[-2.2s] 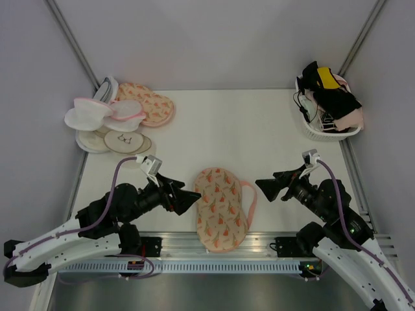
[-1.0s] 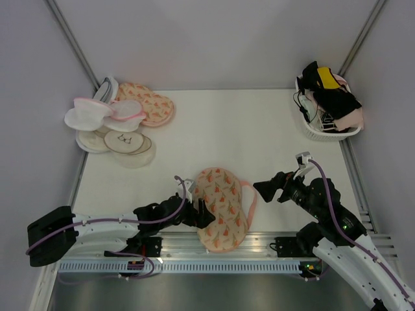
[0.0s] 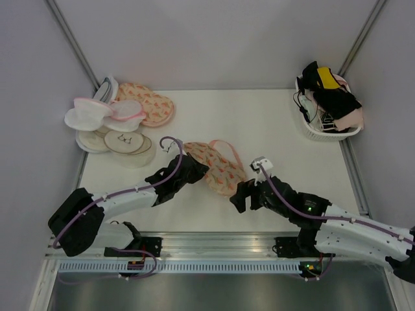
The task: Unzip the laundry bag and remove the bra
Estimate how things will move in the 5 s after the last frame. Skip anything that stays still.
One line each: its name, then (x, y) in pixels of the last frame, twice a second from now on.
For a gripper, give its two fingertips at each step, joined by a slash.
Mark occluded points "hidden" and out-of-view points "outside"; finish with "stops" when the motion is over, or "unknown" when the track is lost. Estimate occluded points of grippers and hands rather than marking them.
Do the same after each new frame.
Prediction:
peach floral laundry bag: (217, 167) (211, 168) (213, 168) (217, 170) (215, 170) (216, 169) (217, 172) (218, 177) (212, 180) (210, 181) (214, 180)
robot's left gripper: (208, 167)/(208, 167) (206, 163)/(206, 163) (206, 164)/(206, 164) (205, 165)/(205, 165) (206, 168)/(206, 168) (205, 167)/(205, 167) (200, 174)/(200, 174) (202, 180)/(202, 180) (201, 179)/(201, 179) (200, 177)/(200, 177) (202, 176)/(202, 176)
robot's right gripper: (231, 198)/(249, 190) (216, 200)/(231, 194) (207, 214)/(219, 209) (213, 211)/(228, 207) (213, 200)/(227, 197) (218, 195)/(218, 195) (229, 196)/(229, 196) (228, 205)/(228, 205) (219, 212)/(221, 211) (220, 214)/(225, 211) (210, 225)/(219, 219)

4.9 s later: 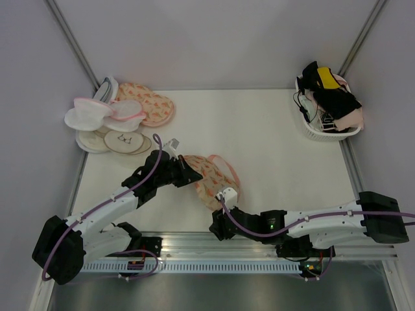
peach floral laundry bag: (213, 180) (215, 178) (217, 176) (220, 177) (224, 173) (225, 172) (223, 176) (221, 178) (222, 182) (223, 186) (220, 183)
robot's left gripper: (201, 176)/(201, 176) (202, 175)/(202, 175) (202, 176)/(202, 176) (203, 178)/(203, 178) (211, 169)/(220, 167) (195, 195)/(206, 191) (204, 202)/(214, 193) (208, 192)/(208, 192) (209, 186)/(209, 186) (199, 181)/(216, 178) (173, 194)/(189, 186)
robot's right gripper: (210, 228)/(218, 222) (205, 211)/(214, 208) (223, 206)/(223, 206) (238, 207)/(238, 207) (225, 215)/(225, 215) (216, 206)/(216, 206) (207, 212)/(207, 212) (216, 214)/(216, 214) (244, 206)/(244, 206) (219, 213)/(219, 213) (208, 215)/(208, 215)

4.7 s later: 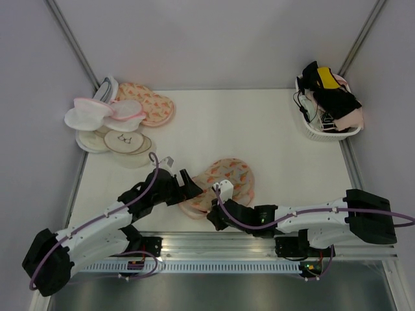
peach floral laundry bag: (220, 187) (220, 180) (219, 184) (218, 184) (221, 180) (234, 185) (235, 195) (227, 199) (222, 191) (212, 182) (223, 176)
red bra: hidden hidden hidden hidden hidden hidden hidden hidden hidden (206, 185) (218, 178)
robot's left gripper: (185, 196)/(201, 190) (173, 199)/(188, 190) (187, 205)/(195, 193) (191, 197)/(191, 197) (192, 190)/(192, 190) (201, 167)/(215, 160) (193, 193)/(205, 185) (200, 192)/(205, 188) (198, 188)/(198, 188) (193, 170)/(193, 170) (205, 163)/(216, 156)
robot's right gripper: (208, 216)/(208, 216) (210, 212)/(210, 212) (198, 219)/(198, 219) (207, 210)/(207, 210) (231, 207)/(231, 207) (237, 203)/(237, 203) (221, 207)/(221, 207) (208, 213)/(208, 213) (212, 211)/(212, 211) (236, 213)/(236, 213) (236, 212)/(236, 212)

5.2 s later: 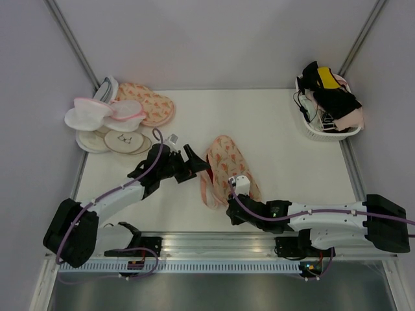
peach floral laundry bag: (229, 174) (226, 176) (224, 176) (214, 169) (213, 166) (211, 170) (211, 170) (212, 170) (217, 165) (213, 170) (230, 169)
red bra: (224, 175) (221, 177) hidden hidden hidden hidden hidden hidden hidden (211, 174) (213, 173)
robot's left gripper: (197, 174)/(210, 166) (208, 200)/(218, 193) (211, 193)/(211, 193) (202, 185)/(202, 185) (202, 184)/(205, 183) (190, 183)/(201, 180) (172, 187)/(183, 182) (166, 195)/(177, 187) (166, 196)/(176, 189) (171, 197)/(180, 189) (181, 199)/(189, 190)
robot's right gripper: (227, 212)/(227, 212) (212, 216)/(212, 216) (215, 214)/(215, 214) (240, 211)/(240, 211) (246, 195)/(249, 195) (225, 208)/(243, 199) (197, 200)/(215, 188) (196, 193)/(209, 183) (214, 179)/(214, 179) (212, 175)/(212, 175) (267, 171)/(267, 171)

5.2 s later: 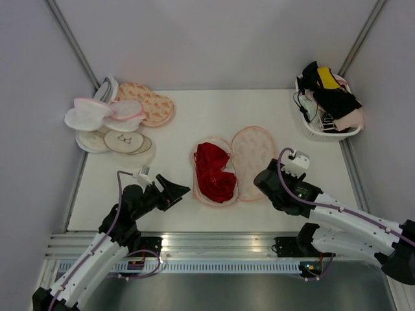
red bra: (214, 173) (214, 173) (213, 174) (210, 174) (211, 174) (237, 122) (291, 77) (319, 81) (323, 86) stops
robot's right gripper: (266, 172)/(283, 180) (224, 170)/(243, 169) (211, 173)/(219, 171) (214, 183)/(216, 182) (217, 173)/(217, 173) (247, 113)/(247, 113) (309, 69)/(309, 69) (338, 81)/(338, 81) (333, 91)/(335, 93) (345, 71)/(364, 87) (262, 150)/(283, 154)

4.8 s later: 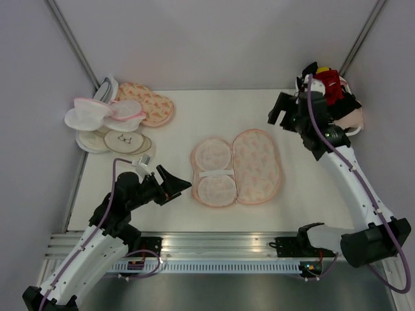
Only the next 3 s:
robot's left gripper: (181, 192)/(190, 184) (179, 189)/(187, 183) (177, 191)/(186, 185) (176, 193)/(185, 187) (172, 195)/(181, 189) (171, 195)/(180, 189) (168, 185)/(179, 182)
robot's right gripper: (273, 114)/(295, 120) (256, 166)/(275, 169) (269, 175)/(289, 184) (271, 178)/(271, 178) (247, 167)/(247, 167) (222, 190)/(237, 181) (240, 167)/(259, 158)

